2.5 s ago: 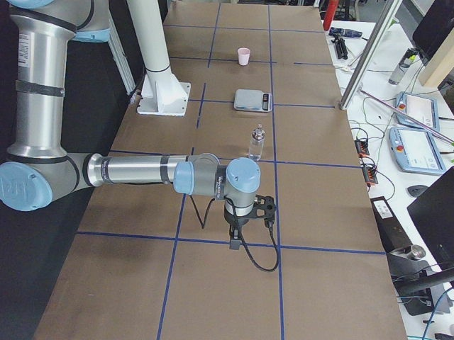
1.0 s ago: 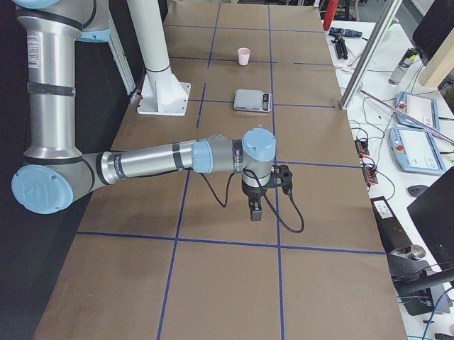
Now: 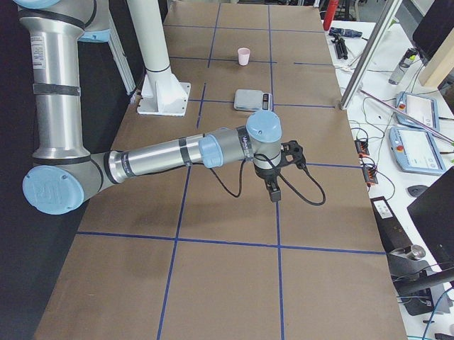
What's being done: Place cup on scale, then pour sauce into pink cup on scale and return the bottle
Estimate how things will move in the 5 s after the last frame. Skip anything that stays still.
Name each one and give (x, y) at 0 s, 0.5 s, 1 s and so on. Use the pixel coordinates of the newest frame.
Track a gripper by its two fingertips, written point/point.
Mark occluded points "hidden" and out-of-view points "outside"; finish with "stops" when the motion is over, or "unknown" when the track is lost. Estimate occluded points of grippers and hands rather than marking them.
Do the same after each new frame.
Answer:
pink cup: (243, 56) (243, 56) (243, 56) (243, 56) (243, 56) (243, 56) (244, 57) (245, 60) (247, 65) (251, 73) (251, 80)
left gripper: outside outside (248, 19)/(248, 16) (246, 25)/(246, 22) (244, 36)/(244, 33) (242, 46)/(242, 44) (242, 53)/(242, 50) (244, 55)/(244, 52) (247, 59)/(247, 56) (251, 67)/(251, 64) (251, 74)/(251, 71)

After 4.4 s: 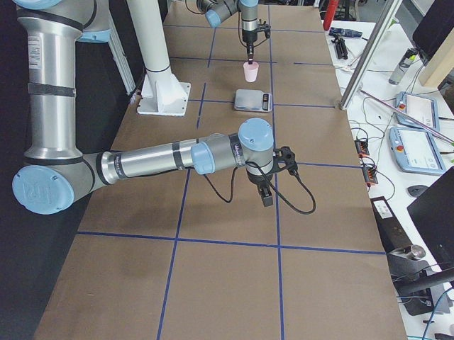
pink cup: (250, 72) (251, 79) (251, 85) (252, 91) stops
right gripper: (268, 206)/(267, 201) (268, 206)/(267, 201) (268, 206)/(267, 201) (268, 204)/(267, 199) (267, 197)/(266, 192) (259, 171)/(261, 165) (251, 150)/(255, 143) (247, 148)/(250, 137) (244, 146)/(246, 130) stops
left gripper: (250, 65)/(250, 62) (251, 73)/(251, 70) (251, 80)/(251, 77) (251, 81)/(251, 78) (249, 64)/(249, 61) (256, 38)/(255, 34) outside outside outside outside outside

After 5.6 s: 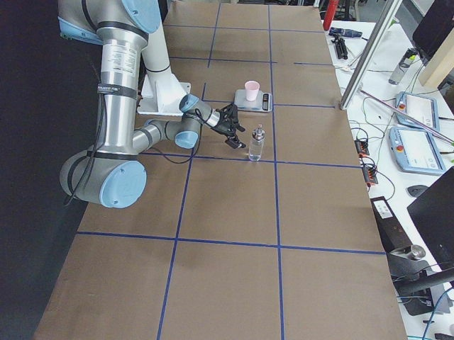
right gripper: (245, 147)/(245, 130) (247, 149)/(247, 132) (248, 152)/(248, 135) (249, 154)/(249, 137) (250, 155)/(250, 139) (252, 156)/(252, 140) (255, 155)/(254, 139) (257, 153)/(257, 137) (259, 152)/(259, 137) (261, 152)/(260, 138) (264, 148)/(262, 135)

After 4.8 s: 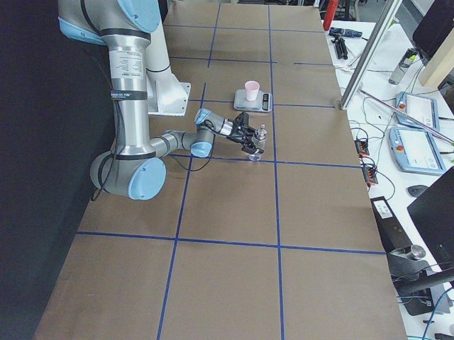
clear glass sauce bottle: (258, 144) (260, 135) (261, 124) (262, 117) (262, 114) (262, 110) (260, 105) (258, 100) stops
right gripper: (262, 152)/(261, 139) (266, 141)/(264, 129) (267, 131)/(265, 119) (268, 123)/(266, 112) (269, 118)/(267, 108) (270, 113)/(267, 104) (269, 106)/(266, 98) (268, 99)/(265, 93) (268, 96)/(264, 89) (268, 97)/(263, 89) (264, 97)/(263, 89)

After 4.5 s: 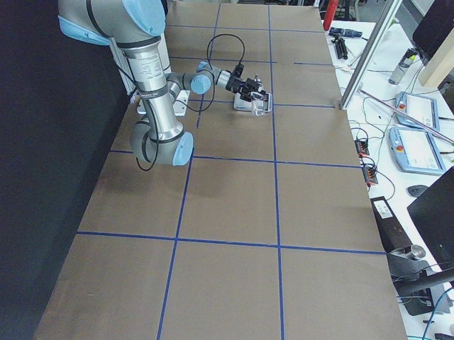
right gripper: (268, 97)/(262, 89) (264, 97)/(263, 89) (260, 97)/(263, 89) (259, 97)/(265, 89) (259, 98)/(266, 88) (259, 98)/(266, 88) (259, 98)/(266, 88) (259, 98)/(267, 88) (259, 98)/(267, 88) (260, 96)/(267, 86) (260, 92)/(264, 85)

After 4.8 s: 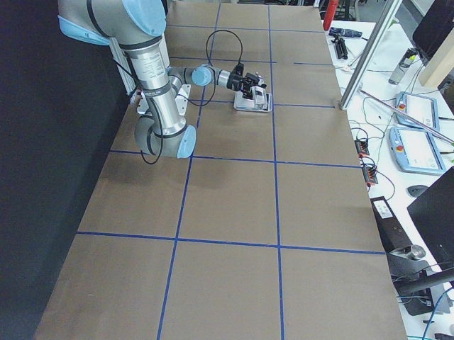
clear glass sauce bottle: (259, 93) (255, 88) (250, 84) (248, 84) (246, 90) (245, 97) (243, 116) (241, 133) (242, 136) (242, 139) (243, 142)
right gripper: (261, 93)/(266, 86) (259, 90)/(261, 83) (256, 86)/(255, 81) (255, 88)/(252, 82) (254, 94)/(251, 86) (252, 101)/(250, 92) (251, 120)/(248, 110) (250, 138)/(247, 127) (250, 141)/(247, 130) (250, 144)/(248, 133) (250, 147)/(248, 136)

